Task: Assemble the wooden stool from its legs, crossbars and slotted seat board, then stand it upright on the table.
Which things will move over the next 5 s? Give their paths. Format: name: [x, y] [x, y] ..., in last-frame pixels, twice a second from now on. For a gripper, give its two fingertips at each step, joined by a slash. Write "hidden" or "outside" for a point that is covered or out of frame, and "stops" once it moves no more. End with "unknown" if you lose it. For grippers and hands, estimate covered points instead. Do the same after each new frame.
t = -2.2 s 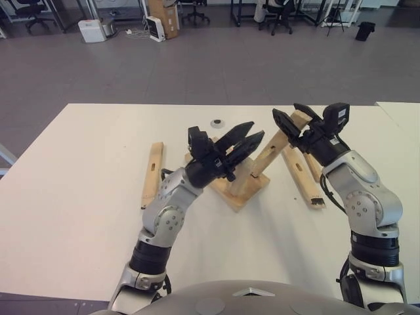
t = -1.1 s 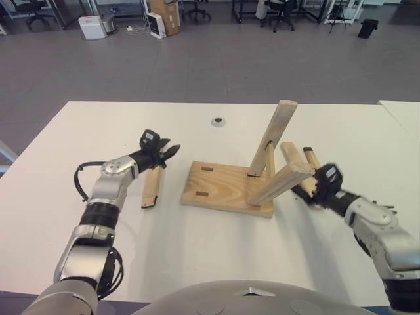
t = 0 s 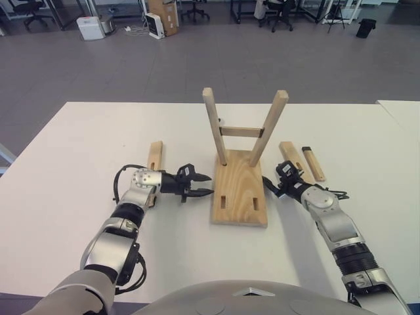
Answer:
wooden stool leg: [215, 127] [204, 129] stops
wooden stool leg: [269, 127] [259, 127] stops
short wooden crossbar: [241, 132] [231, 133] stops
short wooden crossbar: [313, 163] [313, 163] [313, 163] [321, 119] [335, 46] [288, 26] [269, 43] [230, 38] [162, 69] [148, 143] [144, 153]
left gripper: [211, 179]/[214, 192] [208, 158]/[214, 167] [200, 148]/[209, 153] [199, 102]/[209, 104] [200, 29]/[211, 30] [246, 0]/[256, 0] [262, 0]/[271, 1] [215, 0]/[224, 1] [140, 47]/[151, 46] [137, 122]/[144, 121] [133, 134]/[140, 134]
right gripper: [262, 176]/[281, 165] [291, 162]/[314, 154] [309, 162]/[329, 157] [313, 128]/[331, 124] [327, 63]/[348, 58] [284, 44]/[302, 34] [264, 61]/[281, 48] [305, 49]/[325, 44] [361, 62]/[384, 66] [348, 124]/[369, 127] [336, 125]/[356, 126]

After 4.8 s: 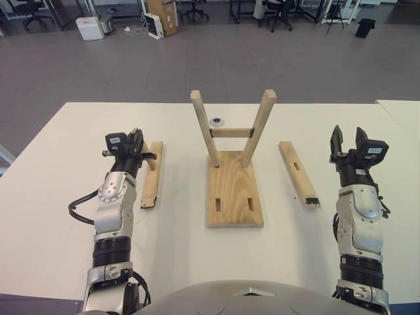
wooden stool leg: [153, 175] [149, 180] [147, 182] [143, 181] [144, 181] [145, 181] [181, 150] [265, 76] [284, 83] [285, 117] [279, 165]
short wooden crossbar: [145, 150] [143, 158] [141, 160] [136, 158] [135, 159] [138, 158] [164, 123] [228, 36] [240, 40] [239, 82] [237, 164]
left gripper: [134, 130]/[140, 129] [132, 141]/[139, 140] [132, 148]/[140, 147] [133, 166]/[150, 165] [135, 185]/[158, 185] [132, 194]/[152, 195] [155, 169]/[170, 174] [209, 110]/[224, 122] [221, 114]/[233, 128] [214, 138]/[223, 151] [181, 165]/[191, 172]
right gripper: [337, 125]/[358, 127] [333, 125]/[354, 126] [330, 125]/[351, 126] [326, 128]/[346, 130] [313, 138]/[332, 140] [314, 139]/[333, 142] [324, 114]/[344, 111] [329, 53]/[350, 33] [315, 52]/[330, 39] [294, 77]/[300, 80] [269, 138]/[266, 154]

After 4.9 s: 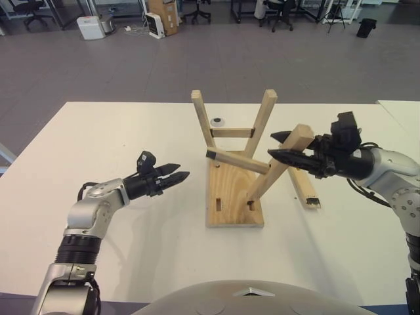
slotted wooden seat board: [234, 188] [234, 188] [234, 188] [234, 188] [234, 188] [233, 188] [233, 189] [234, 192] [235, 195] stops
wooden stool leg: [259, 127] [259, 127] [259, 127] [259, 127] [259, 127] [258, 128] [257, 129] [260, 131] [262, 133] stops
short wooden crossbar: [231, 133] [231, 133] [231, 133] [231, 133] [231, 133] [231, 133] [230, 134] [232, 136] [234, 138] stops
wooden stool leg: [280, 163] [276, 173] [278, 174] [280, 175] [280, 176] [278, 177] [275, 178] [278, 183] [281, 189] [282, 192] [282, 192]
wooden stool leg: [299, 174] [299, 174] [299, 174] [299, 174] [299, 174] [299, 174] [299, 174] [296, 174] [293, 173] [285, 157] [265, 76]
short wooden crossbar: [238, 161] [234, 175] [235, 177] [237, 179] [238, 181] [236, 182] [234, 184] [236, 189] [237, 194] stops
left gripper: [180, 165]/[190, 173] [184, 163]/[194, 169] [185, 166]/[195, 172] [186, 169]/[196, 174] [187, 171]/[198, 176] [191, 172]/[202, 177] [196, 174]/[206, 179] [196, 177]/[207, 181] [196, 179]/[207, 184] [194, 165]/[206, 171] [200, 86]/[212, 98]
right gripper: [270, 135]/[267, 151] [262, 148]/[261, 167] [264, 151]/[264, 170] [265, 154]/[267, 173] [266, 157]/[269, 175] [263, 159]/[266, 177] [260, 161]/[264, 179] [273, 174]/[281, 181] [286, 188]/[298, 184] [292, 181]/[302, 174] [281, 107]/[276, 111]

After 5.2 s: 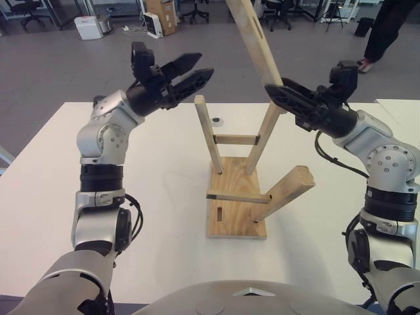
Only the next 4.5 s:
slotted wooden seat board: [236, 197] [236, 197] [236, 197] [236, 197] [236, 197] [236, 197] [233, 183] [233, 178] stops
wooden stool leg: [209, 135] [209, 135] [209, 135] [209, 135] [209, 135] [209, 135] [205, 125] [204, 122] stops
wooden stool leg: [264, 135] [264, 135] [264, 135] [264, 135] [264, 135] [264, 135] [257, 123] [254, 119] stops
short wooden crossbar: [236, 140] [236, 140] [236, 140] [236, 140] [236, 140] [236, 140] [231, 128] [229, 124] stops
wooden stool leg: [282, 192] [282, 192] [282, 192] [282, 192] [282, 192] [282, 192] [275, 172] [274, 164] stops
wooden stool leg: [257, 43] [241, 58] [225, 63] [204, 46] [183, 28] [154, 39] [154, 84] [176, 139] [187, 157] [192, 165]
short wooden crossbar: [238, 197] [238, 197] [238, 197] [238, 197] [238, 197] [238, 197] [236, 178] [237, 171] stops
left gripper: [202, 54]/[214, 70] [218, 28]/[220, 35] [199, 33]/[213, 33] [167, 18]/[178, 18] [135, 3]/[143, 3] [122, 15]/[129, 13] [140, 61]/[144, 69] [171, 118]/[173, 131] [183, 138]/[185, 153] [188, 146]/[191, 161]
right gripper: [277, 77]/[265, 86] [266, 102]/[256, 114] [261, 117]/[252, 131] [288, 120]/[276, 134] [315, 124]/[300, 138] [278, 201]/[270, 224] [267, 200]/[256, 221] [270, 192]/[258, 212] stops

